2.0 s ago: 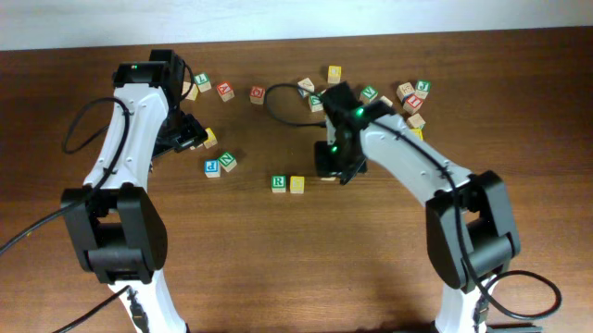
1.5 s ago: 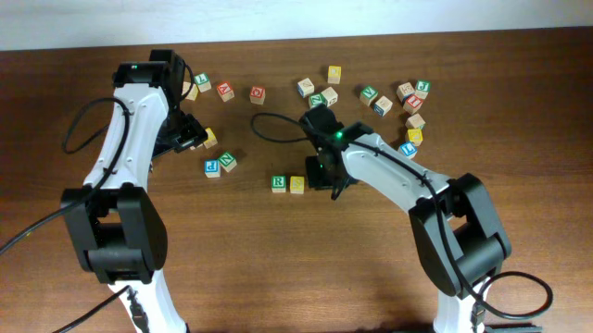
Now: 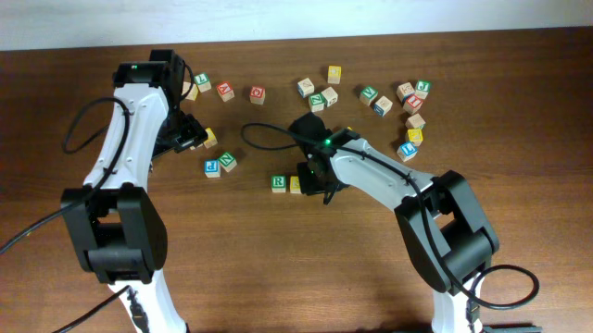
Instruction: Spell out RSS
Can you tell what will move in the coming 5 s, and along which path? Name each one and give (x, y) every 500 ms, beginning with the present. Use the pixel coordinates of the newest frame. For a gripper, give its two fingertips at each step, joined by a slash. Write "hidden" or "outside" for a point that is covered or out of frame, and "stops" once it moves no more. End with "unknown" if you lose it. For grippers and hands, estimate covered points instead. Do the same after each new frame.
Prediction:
robot's left gripper: (151, 170)/(191, 149) (151, 170)/(191, 149) (151, 170)/(191, 149) (151, 170)/(191, 149) (160, 171)/(199, 150) (219, 189)/(243, 184) (241, 174)/(241, 174) (253, 186)/(253, 186) (267, 188)/(267, 188) stops
robot's right gripper: (311, 187)/(323, 185) (309, 187)/(326, 185) (312, 171)/(331, 169) (361, 161)/(390, 161) (386, 181)/(426, 181) (384, 176)/(390, 176) (370, 157)/(370, 157) (345, 173)/(346, 173) (339, 181)/(339, 181) (336, 184)/(336, 184) (331, 185)/(331, 186)

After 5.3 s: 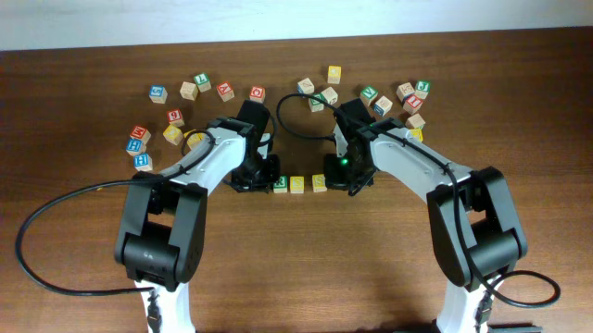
robot's left gripper: (270, 190)/(270, 190) (272, 191)/(272, 191) (272, 191)/(272, 191) (272, 191)/(272, 191) (258, 195)/(258, 195) (254, 166)/(254, 166) (278, 163)/(278, 163) (280, 176)/(280, 176) (273, 177)/(273, 177) (275, 184)/(275, 184) (265, 196)/(265, 196)
robot's right gripper: (331, 185)/(331, 185) (326, 185)/(327, 185) (320, 185)/(320, 185) (319, 186)/(319, 186) (331, 190)/(331, 190) (333, 174)/(333, 174) (336, 173)/(336, 173) (340, 170)/(340, 170) (343, 169)/(343, 169) (339, 174)/(340, 174) (337, 172)/(337, 172)

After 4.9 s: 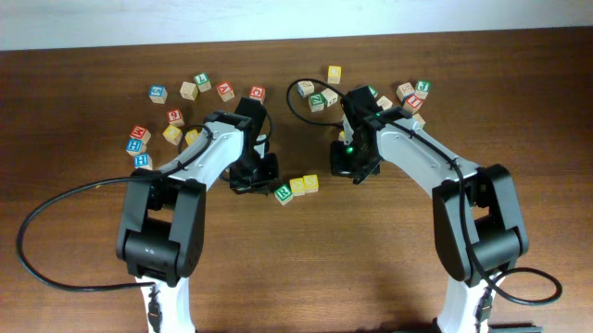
robot's left gripper: (269, 192)/(269, 192) (269, 201)/(269, 201) (277, 196)/(277, 196) (278, 186)/(278, 186) (277, 188)/(277, 188) (275, 191)/(275, 191) (258, 185)/(258, 185) (259, 186)/(259, 186) (280, 207)/(280, 207) (286, 209)/(286, 209) (286, 204)/(286, 204)
robot's right gripper: (338, 172)/(338, 172) (334, 174)/(334, 174) (329, 178)/(329, 178) (324, 184)/(324, 184) (322, 181)/(323, 181) (323, 182)/(323, 182) (324, 185)/(324, 185) (324, 188)/(325, 188) (323, 186)/(324, 186) (332, 180)/(332, 180) (334, 178)/(334, 178)

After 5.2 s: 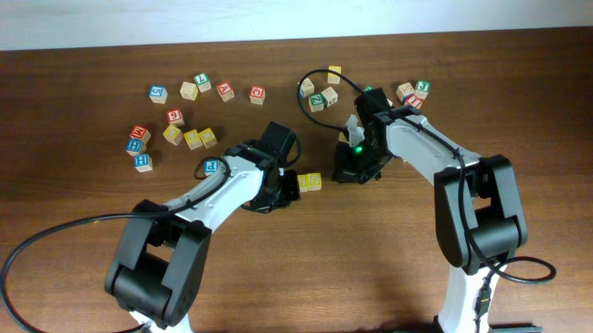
robot's right gripper: (334, 178)/(334, 178) (334, 178)/(334, 178) (334, 178)/(334, 178) (334, 178)/(334, 178) (319, 155)/(319, 155) (301, 165)/(301, 165) (295, 165)/(295, 165) (292, 171)/(292, 171) stops

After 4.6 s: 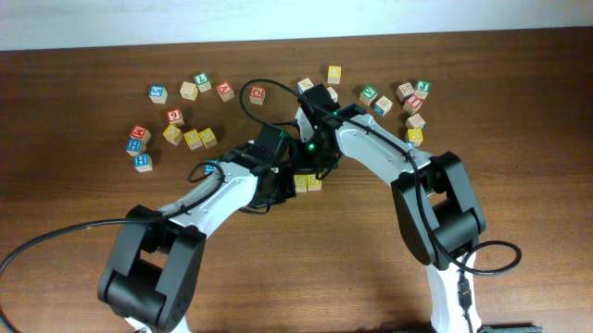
robot's left gripper: (282, 195)/(282, 195) (282, 195)/(282, 195) (284, 194)/(284, 194) (260, 178)/(260, 178) (264, 182)/(264, 182) (267, 184)/(267, 184) (271, 185)/(271, 185) (273, 185)/(273, 185) (279, 187)/(279, 187) (279, 184)/(279, 184) (272, 189)/(272, 189)
robot's right gripper: (294, 171)/(294, 171) (294, 171)/(294, 171) (294, 166)/(294, 166) (320, 147)/(320, 147) (346, 173)/(346, 173) (328, 181)/(328, 181) (322, 181)/(322, 181) (321, 181)/(321, 181) (324, 179)/(324, 179) stops

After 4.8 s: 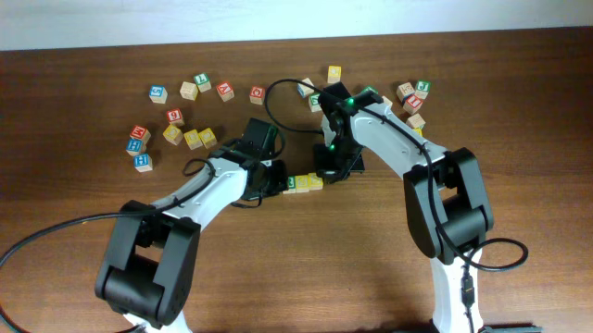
robot's left gripper: (277, 187)/(277, 187) (258, 185)/(258, 185) (248, 183)/(248, 183) (248, 185)/(248, 185) (247, 186)/(247, 186) (247, 187)/(247, 187) (248, 183)/(248, 183) (260, 185)/(260, 185) (267, 183)/(267, 183) (273, 185)/(273, 185) (274, 184)/(274, 184)
robot's right gripper: (324, 181)/(324, 181) (327, 176)/(327, 176) (315, 152)/(315, 152) (311, 163)/(312, 163) (312, 170)/(313, 170) (312, 170)/(313, 170) (338, 163)/(338, 163) (337, 180)/(337, 180) (329, 182)/(329, 182) (325, 183)/(325, 183) (322, 184)/(322, 184)

